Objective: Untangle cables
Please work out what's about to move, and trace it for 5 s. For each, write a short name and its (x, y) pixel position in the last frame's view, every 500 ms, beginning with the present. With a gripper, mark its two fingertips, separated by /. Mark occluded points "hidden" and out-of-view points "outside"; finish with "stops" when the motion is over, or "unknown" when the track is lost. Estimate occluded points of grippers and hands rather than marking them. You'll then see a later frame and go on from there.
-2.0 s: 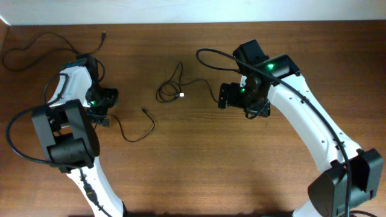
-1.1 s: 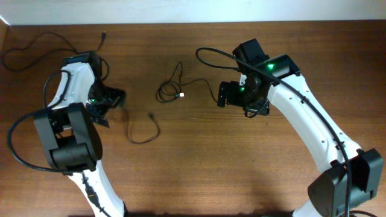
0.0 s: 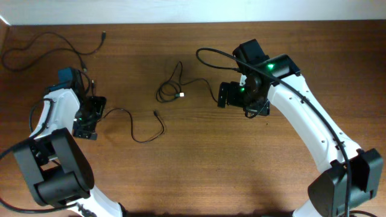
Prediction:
black USB cable: (124, 119) (124, 119) (129, 106) (142, 72) (136, 64) (117, 72) (89, 81) (65, 80) stops
robot's left gripper: (94, 137)/(102, 112) (99, 133)/(103, 117) (100, 126)/(100, 126) (78, 37)/(78, 37) (106, 33)/(106, 33) (95, 33)/(95, 33) (44, 73)/(44, 73) (2, 88)/(22, 79) (11, 86)/(36, 74) (35, 77)/(63, 66) outside/(15, 104)

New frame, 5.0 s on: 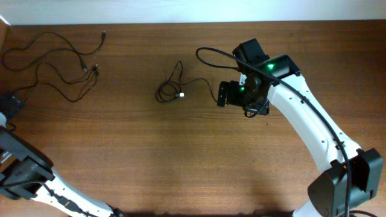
black USB cable: (63, 82) (63, 83) (61, 85) (59, 88) (57, 89) (57, 89) (58, 92) (58, 101) (55, 99) stops
robot's left gripper: outside/(15, 104) (5, 122)/(27, 104) outside/(1, 112) (15, 77)/(36, 66) (48, 67)/(48, 67) (73, 80)/(73, 80) (85, 87)/(85, 87) (59, 95)/(59, 95) (20, 118)/(27, 112) (51, 130)/(51, 130) (61, 114)/(61, 114)

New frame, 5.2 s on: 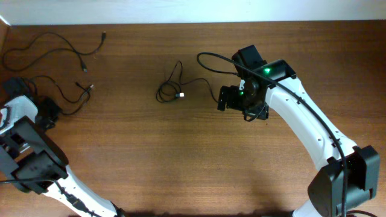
thin black cable with silver plug: (179, 86) (179, 86) (179, 86) (179, 86) (187, 80) (201, 74) (223, 78) (192, 86) (204, 70) (211, 66) (212, 81)
robot's left gripper: (54, 121)/(54, 121) (113, 70)/(132, 59) (166, 93)/(171, 92) (162, 93)/(169, 91) (176, 83)/(176, 83) (186, 74)/(186, 74) (203, 68)/(203, 68) (161, 76)/(161, 76) (187, 50)/(187, 50) (187, 41)/(187, 41) (216, 70)/(216, 70)
robot's right gripper: (221, 108)/(249, 114) (216, 104)/(244, 111) (215, 104)/(243, 111) (215, 105)/(243, 112) (215, 105)/(243, 112) (199, 97)/(224, 105) (229, 89)/(256, 98) (229, 89)/(254, 101) (219, 88)/(243, 96) (234, 80)/(254, 91) (234, 76)/(249, 94)

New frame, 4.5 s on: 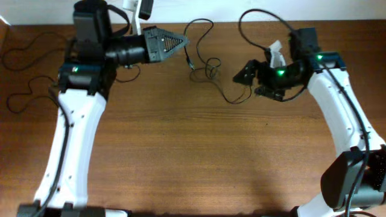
thin black cable with silver plug: (211, 66) (212, 81) (214, 95) (222, 101) (235, 101) (249, 101) (227, 83) (241, 83) (269, 82) (259, 83) (265, 108)
robot's left gripper: (187, 41)/(187, 41) (216, 70)/(216, 70) (213, 67)/(213, 67) (213, 67)/(213, 67) (211, 63)/(211, 63) (178, 66)/(188, 70) (169, 67)/(191, 75) (199, 97)/(210, 100) (163, 93)/(170, 93) (229, 61)/(237, 72) (237, 65)/(244, 74)
robot's right gripper: (234, 80)/(254, 91) (234, 76)/(249, 94) (214, 88)/(235, 101) (209, 106)/(224, 113) (211, 116)/(214, 117) (248, 88)/(248, 88) (234, 50)/(234, 50) (248, 39)/(248, 39) (290, 40)/(290, 40) (271, 48)/(271, 48) (261, 57)/(262, 59)

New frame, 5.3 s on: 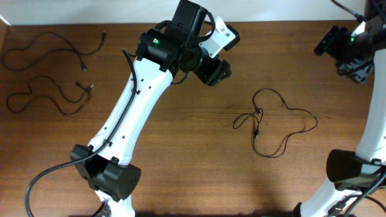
thin black cable with silver plug: (273, 123) (273, 123) (273, 123) (271, 122) (270, 122) (252, 96) (246, 98) (247, 96) (188, 77) (138, 80) (101, 105)
robot's left gripper: (217, 61)/(230, 74) (203, 58)/(223, 74) (201, 59)/(223, 76) (201, 59)/(223, 76) (201, 59)/(223, 76) (251, 74)/(253, 94) (247, 66)/(253, 79) (248, 70)/(248, 70) (187, 31)/(187, 31) (129, 42)/(129, 42) (104, 61)/(104, 61)
robot's right gripper: (315, 54)/(342, 72) (308, 112)/(343, 127) (281, 144)/(292, 153) (281, 140)/(286, 144) (285, 147)/(285, 147) (270, 64)/(270, 64) (251, 62)/(251, 62) (251, 60)/(255, 66) (266, 68)/(288, 88) (270, 73)/(294, 91) (271, 73)/(296, 91)

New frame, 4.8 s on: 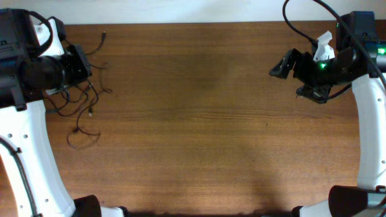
thin black cable with silver plug: (88, 105) (121, 105) (57, 131) (51, 134) (45, 136) (44, 136) (43, 136) (43, 135) stops
robot's left gripper: (91, 67)/(91, 67) (82, 83)/(82, 83) (6, 114)/(8, 112) outside outside/(7, 117) outside/(3, 171) (7, 184)/(7, 182) (6, 169)/(7, 141) (16, 186)/(24, 155) (32, 182)/(44, 155) (2, 168)/(19, 136)
robot's right gripper: (271, 73)/(296, 91) (273, 73)/(298, 90) (275, 73)/(301, 90) (278, 75)/(304, 91) (278, 73)/(304, 89) (277, 74)/(304, 91) (277, 74)/(304, 91) (276, 75)/(303, 91) (276, 74)/(302, 91) stops

